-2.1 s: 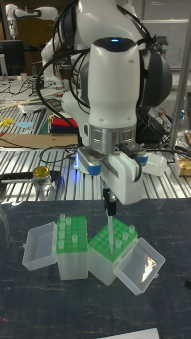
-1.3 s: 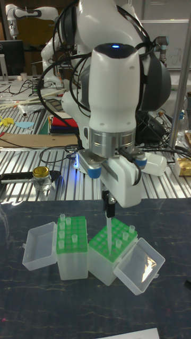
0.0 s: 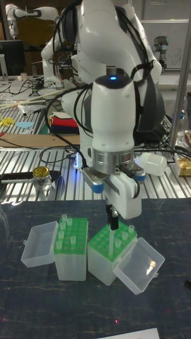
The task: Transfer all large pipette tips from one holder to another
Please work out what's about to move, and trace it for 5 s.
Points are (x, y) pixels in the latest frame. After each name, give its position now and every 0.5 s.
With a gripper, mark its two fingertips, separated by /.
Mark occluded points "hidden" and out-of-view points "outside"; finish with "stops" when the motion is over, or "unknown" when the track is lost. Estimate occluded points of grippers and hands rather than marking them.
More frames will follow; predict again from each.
clear tip holder with green rack: (124, 256) (126, 254) (127, 253) stops
large clear pipette tip: (112, 244) (116, 246) (120, 248) (120, 248) (120, 253) (121, 258) (121, 261) stops
white gripper with black fingers: (111, 225)/(115, 229) (114, 228)/(118, 232) (117, 230)/(120, 234) (117, 229)/(121, 235) (116, 226)/(124, 237) (116, 222)/(127, 239) (115, 219)/(129, 240) (112, 218)/(129, 240) (102, 217)/(121, 239) (94, 218)/(114, 241) (88, 220)/(106, 243)

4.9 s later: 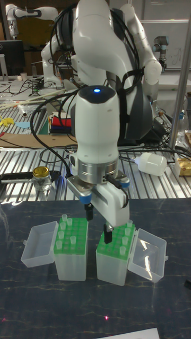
white gripper with black fingers: (90, 220)/(108, 242) (82, 222)/(96, 245) (75, 224)/(84, 248) (73, 226)/(80, 251) (72, 228)/(77, 253) (72, 230)/(76, 255) (72, 231)/(76, 254) (72, 232)/(76, 252) (73, 234)/(76, 250) (73, 237)/(75, 246) (73, 238)/(75, 243)

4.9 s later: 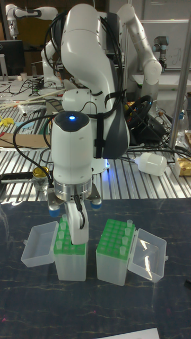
clear tip holder with green rack: (58, 248) (59, 248) (60, 247) (62, 247) stops
large clear pipette tip: hidden hidden (75, 243) (77, 235) (80, 227) (86, 216) (93, 215) (99, 217) (106, 219) (109, 220) (112, 222)
white gripper with black fingers: (73, 240)/(75, 244) (74, 234)/(75, 238) (75, 226)/(77, 231) (77, 217)/(79, 221) (79, 207)/(82, 211) (86, 196)/(89, 200) (92, 195)/(95, 199) (98, 197)/(102, 201) (105, 198)/(108, 203) (107, 199)/(111, 204) (111, 201)/(114, 205)

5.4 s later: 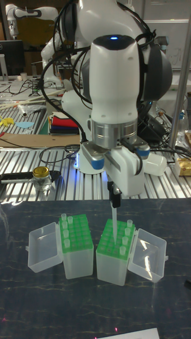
large clear pipette tip: (115, 223) (115, 224) (116, 225) (117, 226) (116, 230) (116, 241) (116, 252) (116, 254) stops
white gripper with black fingers: (113, 202)/(117, 207) (114, 203)/(117, 207) (115, 204)/(118, 208) (115, 206)/(119, 210) (115, 208)/(118, 213) (115, 208)/(121, 217) (115, 208)/(123, 222) (113, 205)/(126, 226) (108, 204)/(123, 228) (101, 205)/(117, 228) (95, 206)/(110, 228)

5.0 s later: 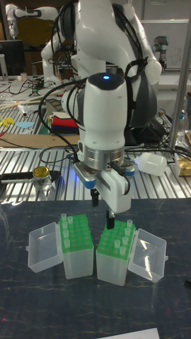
white gripper with black fingers: (95, 206)/(110, 228) (91, 206)/(105, 228) (86, 207)/(99, 228) (82, 206)/(94, 227) (79, 205)/(91, 227) (77, 205)/(88, 227) (76, 206)/(87, 227) (74, 206)/(85, 227) (74, 206)/(84, 228) (74, 206)/(84, 228) (71, 207)/(81, 228)

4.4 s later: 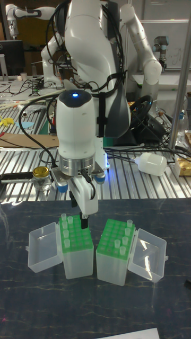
clear tip holder with green rack: (63, 247) (63, 247) (63, 247) (63, 247) (63, 247) (63, 247) (63, 247) (63, 247) (72, 242) stops
large clear pipette tip: (71, 231) (71, 231) (71, 231) (71, 231) (71, 231) (71, 231) (71, 231) (71, 231) (71, 228) stops
white gripper with black fingers: (74, 206)/(84, 228) (71, 206)/(81, 228) (69, 207)/(78, 228) (67, 207)/(76, 228) (66, 207)/(75, 228) (66, 207)/(74, 227) (67, 208)/(74, 226) (68, 211)/(73, 223) (69, 214)/(71, 218) (70, 213)/(71, 217) (70, 213)/(72, 217)

